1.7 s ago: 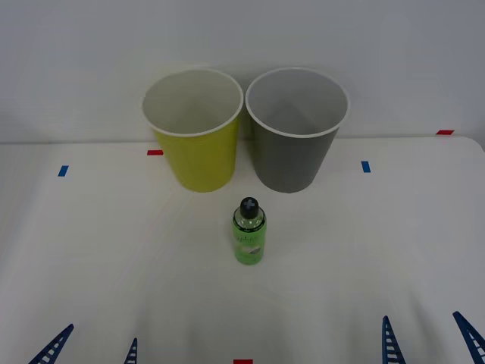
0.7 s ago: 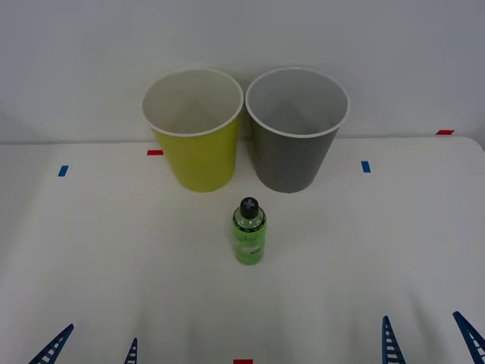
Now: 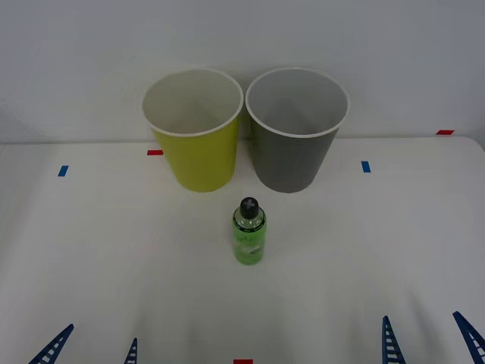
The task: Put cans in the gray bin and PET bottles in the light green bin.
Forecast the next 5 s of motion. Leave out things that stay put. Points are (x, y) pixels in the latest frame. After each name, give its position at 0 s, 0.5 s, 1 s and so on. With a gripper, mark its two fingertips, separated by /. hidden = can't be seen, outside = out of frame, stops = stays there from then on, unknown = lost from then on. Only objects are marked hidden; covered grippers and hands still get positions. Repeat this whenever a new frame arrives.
robot's left gripper: (133, 342)/(74, 328) (133, 342)/(74, 328) (133, 342)/(74, 328) (137, 338)/(81, 323) (173, 315)/(124, 285) (203, 303)/(159, 267) (222, 281)/(181, 246) (234, 276)/(194, 240) (254, 263)/(215, 227) (278, 246)/(237, 214) (289, 234)/(248, 203)

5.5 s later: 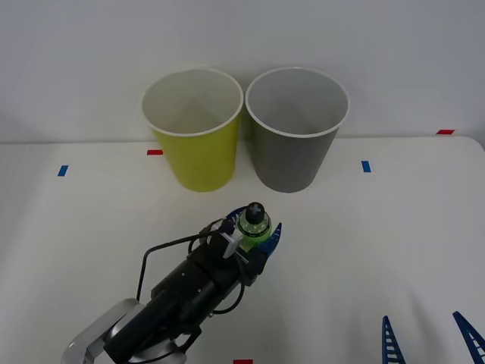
green PET bottle with black cap: (253, 235) (249, 223) (239, 207) (186, 175) (133, 143) (110, 94) (124, 44) (154, 25) (168, 21) (171, 30) (176, 68)
robot's left gripper: (277, 224)/(258, 210) (265, 219)/(258, 213) (249, 203)/(241, 197) (199, 174)/(190, 169) (138, 135)/(127, 132) (124, 90)/(111, 86) (146, 29)/(134, 26) outside outside outside (203, 1)/outside

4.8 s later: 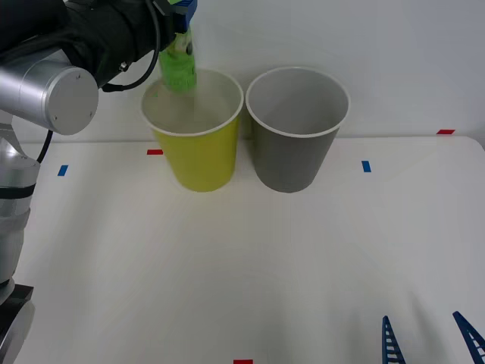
green PET bottle with black cap: (174, 39) (179, 110) (191, 132) (199, 130) stops
robot's left gripper: (193, 0)/outside outside (158, 41)/(95, 21) (131, 131)/(66, 114) (116, 176)/(53, 172) (121, 200)/(61, 195) (142, 258)/(89, 246) (142, 284)/(88, 269) (131, 326)/(73, 312) (120, 334)/(60, 323) (119, 335)/(59, 324)

